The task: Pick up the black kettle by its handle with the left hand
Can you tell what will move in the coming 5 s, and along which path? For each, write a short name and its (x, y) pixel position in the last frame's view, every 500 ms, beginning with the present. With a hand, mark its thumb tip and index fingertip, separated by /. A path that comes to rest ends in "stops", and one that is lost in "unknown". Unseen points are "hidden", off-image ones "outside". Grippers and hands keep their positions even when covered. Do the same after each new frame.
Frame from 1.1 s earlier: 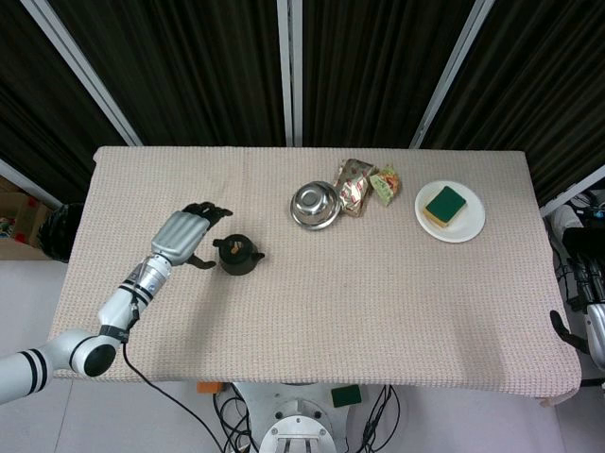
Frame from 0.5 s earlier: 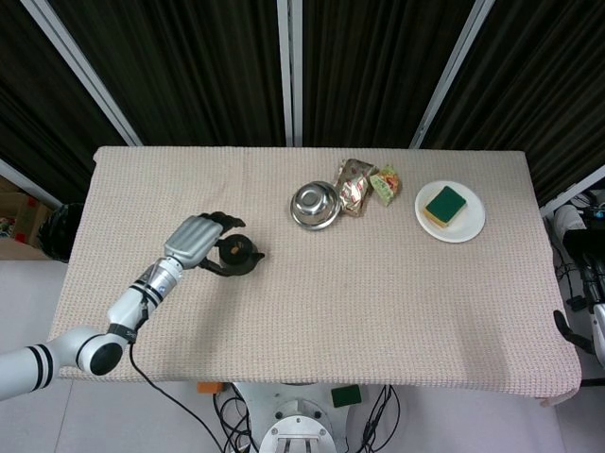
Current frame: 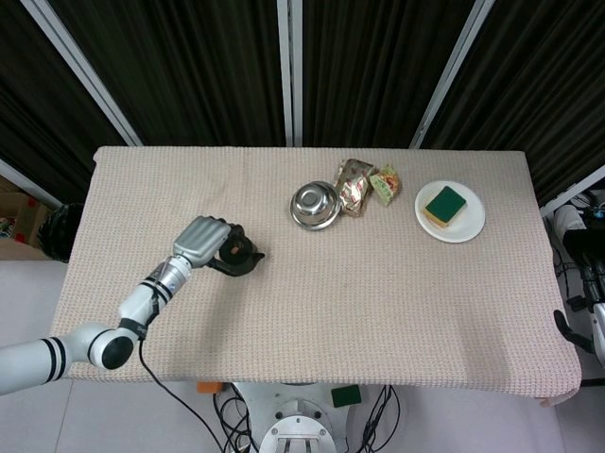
black kettle: (238, 255) (238, 255) (238, 255) (238, 255) (238, 255) (239, 260) (233, 272) (232, 262) (230, 258) stops
left robot hand: (238, 274)/(242, 234) (252, 276)/(245, 239) (251, 280)/(234, 243) (250, 286)/(233, 248) (250, 291)/(237, 252) (251, 289)/(234, 251) (256, 280)/(235, 252) (261, 260)/(233, 243) (253, 257)/(232, 243) (248, 254)/(231, 242) (249, 251)/(230, 241)

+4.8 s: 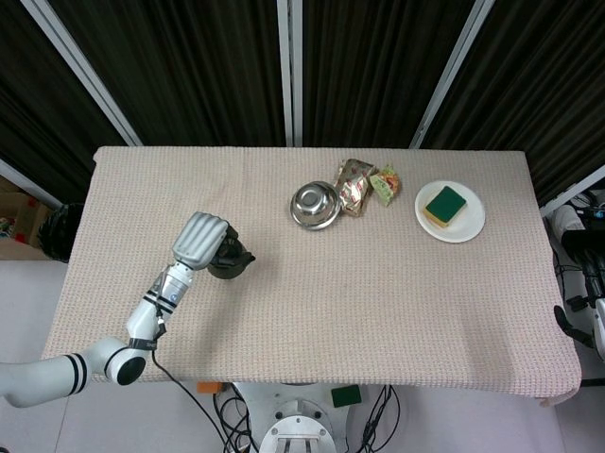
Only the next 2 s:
black kettle: (228, 258) (228, 258) (227, 255) (225, 243) (223, 242)
left robot hand: (250, 254)/(231, 242) (248, 246)/(230, 241) (246, 243)/(229, 240) (240, 239)/(227, 237) (238, 237)/(226, 236)

